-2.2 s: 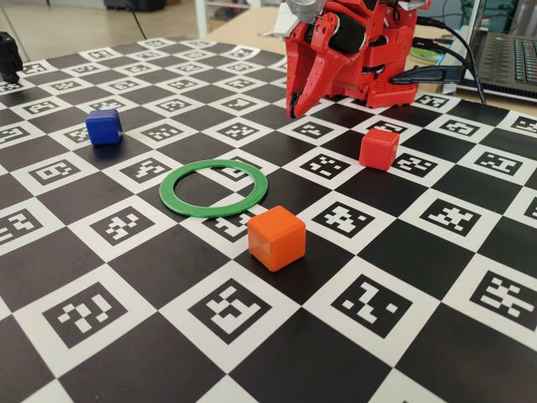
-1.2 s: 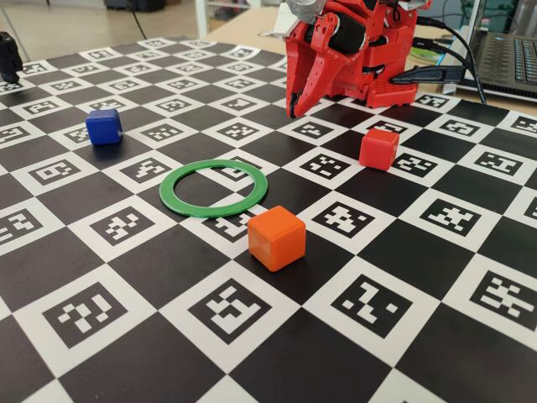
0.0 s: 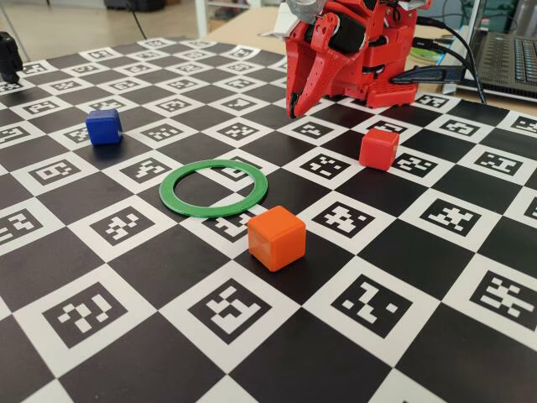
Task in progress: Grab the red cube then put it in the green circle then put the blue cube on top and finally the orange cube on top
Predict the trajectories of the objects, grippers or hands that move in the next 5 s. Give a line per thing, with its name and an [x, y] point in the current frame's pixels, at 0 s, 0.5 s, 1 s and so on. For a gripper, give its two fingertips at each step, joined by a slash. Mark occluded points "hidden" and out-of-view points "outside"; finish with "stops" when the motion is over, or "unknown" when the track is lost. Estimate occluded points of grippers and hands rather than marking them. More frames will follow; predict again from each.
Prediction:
red cube: [378, 149] [378, 149] [378, 149] [378, 149] [378, 149] [378, 149] [378, 149] [379, 149] [374, 142] [345, 102] [310, 80]
red robot gripper: [297, 115]/[290, 117] [302, 113]/[295, 115] outside [310, 19]/[354, 17] [348, 83]/[380, 65] [363, 133]/[389, 109] [364, 160]/[391, 133] [365, 174]/[390, 146] [368, 159]/[384, 140] [339, 119]/[358, 100] [301, 97]/[324, 78]

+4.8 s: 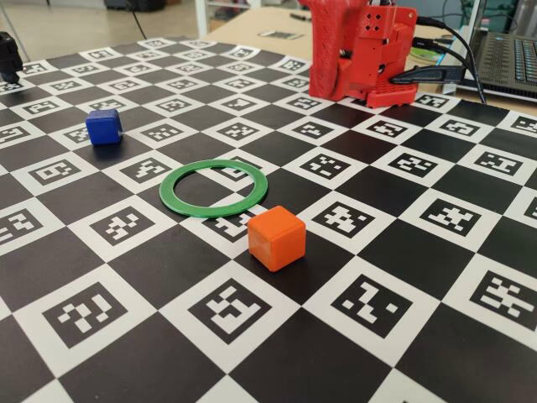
red cube: [328, 79] [282, 83] [243, 96] [228, 141] [219, 167] [219, 171] stops
red robot gripper: [322, 95]/[342, 76] [270, 100]/[296, 79] [225, 115]/[256, 92] [209, 161]/[243, 138] [201, 187]/[235, 164] [200, 196]/[237, 171] [176, 177]/[241, 148] [124, 118]/[209, 98] [56, 34]/[154, 34] [27, 30]/[131, 38] [29, 80]/[131, 84]

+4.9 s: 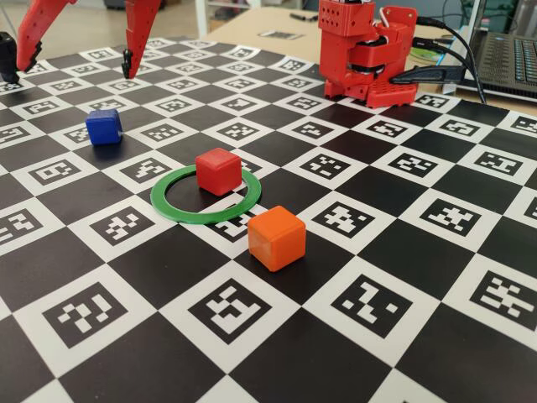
blue cube: [104, 127] [104, 127] [104, 127] [105, 127] [110, 126] [111, 126] [137, 75] [175, 48] [211, 91] [214, 128] [214, 136]
red robot gripper: [23, 70]/[129, 78] [45, 113]/[136, 107] [39, 126]/[132, 124] [41, 120]/[129, 127] [72, 128]/[131, 131] [90, 133]/[131, 133] [113, 86]/[155, 83] [149, 64]/[193, 52] [185, 109]/[227, 89] [190, 146]/[230, 127] [190, 153]/[231, 134]

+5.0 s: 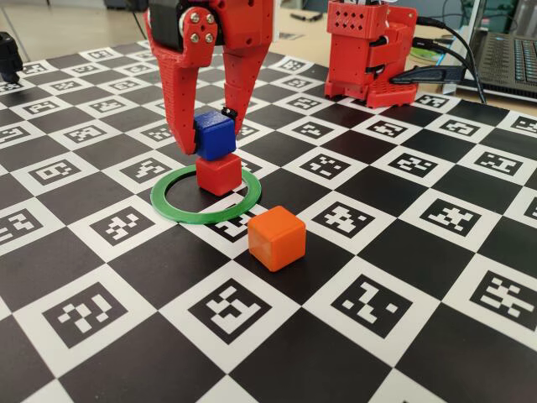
orange cube: [277, 238] [277, 238] [277, 238] [277, 238] [277, 238] [277, 238] [277, 238] [277, 238] [276, 229] [271, 183] [267, 137]
red robot gripper: [190, 153]/[231, 134] [193, 158]/[232, 139] [173, 165]/[233, 141] [161, 93]/[249, 86] [184, 120]/[279, 104] [232, 213]/[318, 172] [223, 258]/[311, 210] [211, 283]/[305, 233] [201, 267]/[300, 226] [217, 214]/[294, 180] [233, 162]/[287, 133]

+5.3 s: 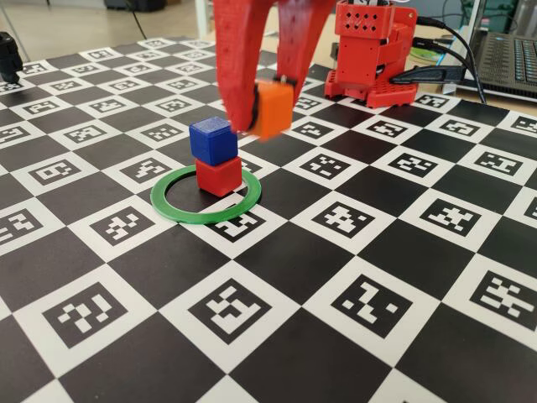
orange cube: [264, 109] [239, 94] [213, 78] [205, 84] [208, 104] stops
red robot gripper: [243, 130]/[284, 106] [216, 113]/[258, 94] [189, 97]/[233, 81] [182, 102]/[225, 88] [188, 123]/[229, 107] [162, 133]/[232, 113] [142, 34]/[241, 46] [200, 0]/[219, 9] [232, 42]/[227, 44] [280, 101]/[274, 102] [299, 116]/[291, 118]

